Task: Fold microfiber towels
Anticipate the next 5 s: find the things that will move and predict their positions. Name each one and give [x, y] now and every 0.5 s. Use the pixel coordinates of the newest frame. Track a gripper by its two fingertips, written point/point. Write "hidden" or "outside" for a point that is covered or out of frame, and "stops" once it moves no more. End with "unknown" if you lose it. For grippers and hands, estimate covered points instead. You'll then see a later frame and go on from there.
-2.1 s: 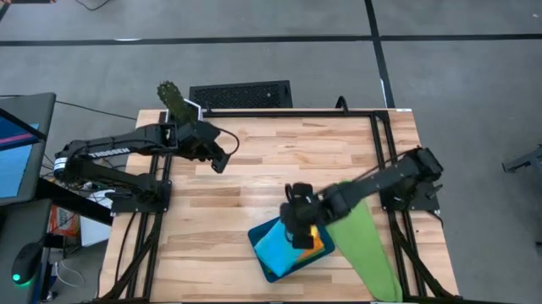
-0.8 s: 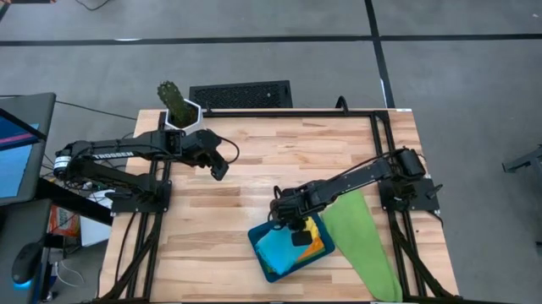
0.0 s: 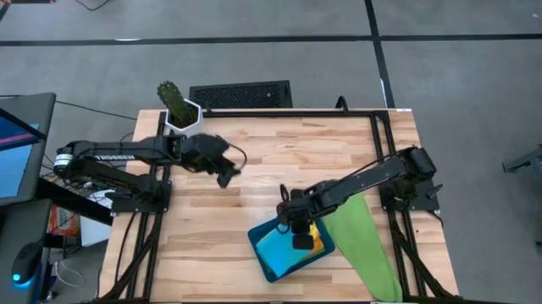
green microfiber towel: [360, 241] [360, 241] [360, 241] [360, 241] [360, 241] [358, 238] [349, 225] [337, 209] [327, 195] [325, 191] [319, 186]
robot's left gripper: [235, 164]/[240, 171] [265, 217]/[265, 225] [273, 236]/[273, 236] [274, 237]/[274, 237] [267, 221]/[267, 221] [263, 212]/[263, 212] [279, 171]/[281, 177] [298, 155]/[300, 162] [303, 154]/[307, 160] [306, 145]/[308, 148] [294, 165]/[294, 165]
robot's right gripper: [293, 231]/[292, 224] [301, 218]/[303, 209] [317, 223]/[321, 217] [333, 217]/[336, 208] [327, 218]/[325, 206] [329, 214]/[329, 213] [328, 180]/[328, 180] [317, 154]/[317, 154] [311, 150]/[311, 150] [307, 147]/[307, 147] [312, 136]/[313, 126]

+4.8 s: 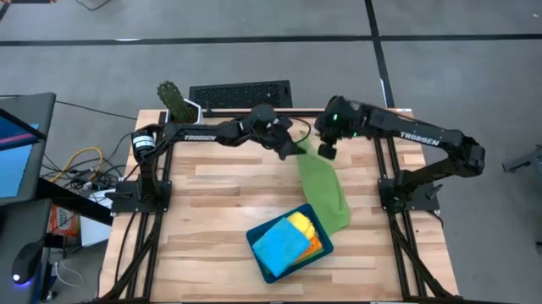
green microfiber towel: [323, 186] [314, 186] [314, 187] [314, 187] [313, 185] [304, 170] [281, 128] [276, 140] [272, 151] [266, 157] [265, 159]
robot's left gripper: [307, 151]/[307, 151] [283, 169]/[283, 169] [286, 174]/[286, 174] [286, 173]/[286, 173] [286, 173]/[286, 173] [275, 161]/[275, 161] [247, 100]/[247, 100] [243, 112]/[243, 112] [245, 173]/[245, 173] [240, 186]/[240, 186] [247, 186]/[247, 186]
robot's right gripper: [315, 137]/[316, 132] [304, 151]/[302, 139] [288, 155]/[286, 144] [278, 162]/[275, 150] [282, 156]/[281, 152] [295, 126]/[295, 126] [311, 83]/[311, 83] [308, 103]/[308, 103] [299, 162]/[299, 161] [302, 179]/[304, 173] [299, 176]/[301, 165]

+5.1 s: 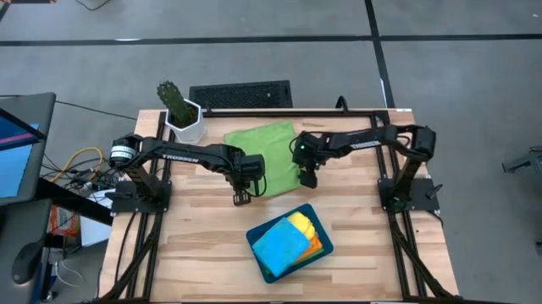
robot's left gripper: [247, 186]/[247, 186] [247, 184]/[247, 184] [247, 184]/[247, 184] [247, 184]/[247, 184] [247, 184]/[247, 184] [245, 176]/[245, 176] [236, 157]/[236, 157] [237, 143]/[237, 143] [240, 140]/[240, 140] [235, 138]/[238, 143] [252, 137]/[255, 142]
robot's right gripper: [299, 177]/[300, 167] [300, 176]/[300, 172] [298, 171]/[298, 165] [298, 181]/[296, 171] [298, 174]/[297, 172] [300, 162]/[300, 162] [297, 145]/[297, 144] [295, 130]/[295, 129] [294, 130]/[294, 128] [294, 131]/[296, 126] [298, 122]/[301, 114]

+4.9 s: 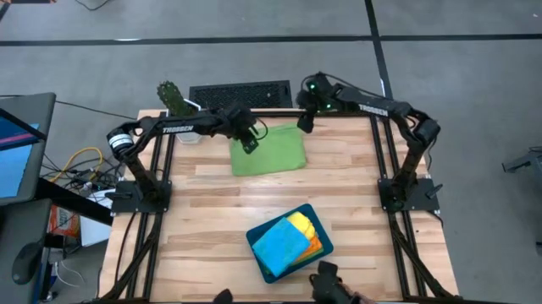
robot's left gripper: [250, 132]/[254, 138] [252, 162]/[253, 163] [241, 174]/[242, 174] [239, 174]/[239, 174] [239, 169]/[239, 169] [243, 168]/[243, 168] [234, 177]/[234, 177] [230, 175]/[230, 175] stops
robot's right gripper: [295, 117]/[298, 108] [299, 157]/[299, 153] [298, 163]/[298, 162] [302, 163]/[302, 161] [302, 149]/[302, 148] [300, 167]/[300, 166] [301, 169]/[301, 168] [295, 171]/[295, 170] [294, 176]/[294, 172] stops

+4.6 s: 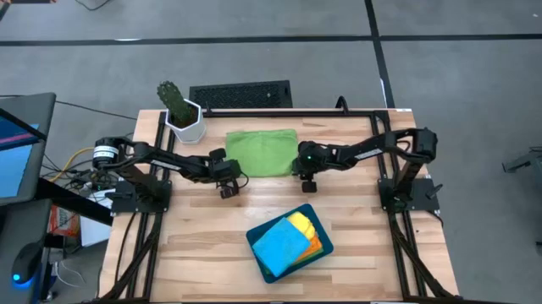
green microfiber towel: [263, 154] [263, 156] [264, 157] [264, 159] [264, 160] [264, 161] [262, 162] [258, 163] stops
robot's left gripper: [230, 175]/[230, 175] [233, 172]/[233, 172] [269, 172]/[269, 172] [286, 180]/[286, 180] [282, 184]/[282, 184] [282, 190]/[282, 190] [278, 193]/[278, 193] [267, 188]/[267, 188] [260, 187]/[260, 187] stops
robot's right gripper: [294, 176]/[294, 171] [299, 174]/[299, 173] [298, 181]/[298, 180] [297, 182]/[297, 181] [298, 183]/[298, 182] [285, 176]/[285, 176] [274, 181]/[274, 180] [268, 179]/[268, 178] [265, 180]/[265, 179] [259, 182]/[258, 179] [257, 177]/[255, 168]

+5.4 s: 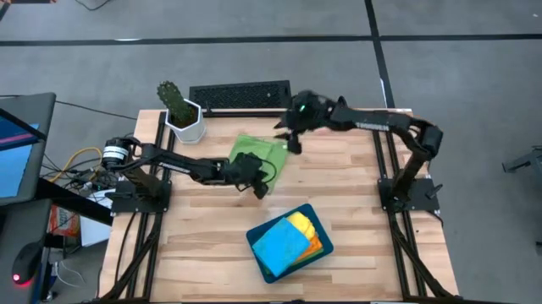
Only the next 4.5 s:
robot's left gripper: [266, 175]/[266, 175] [266, 177]/[266, 177] [262, 172]/[262, 172] [251, 179]/[256, 181] [252, 183]/[259, 186] [254, 183]/[259, 185] [260, 181]/[261, 181] [252, 182]/[253, 182] [247, 180]/[247, 180] [242, 180]/[242, 180]
robot's right gripper: [273, 140]/[273, 130] [280, 153]/[279, 147] [281, 152]/[280, 146] [280, 153]/[279, 147] [279, 153]/[279, 147] [279, 153]/[279, 148] [280, 154]/[280, 148] [280, 146]/[279, 140] [277, 149]/[277, 143] [276, 154]/[275, 148]

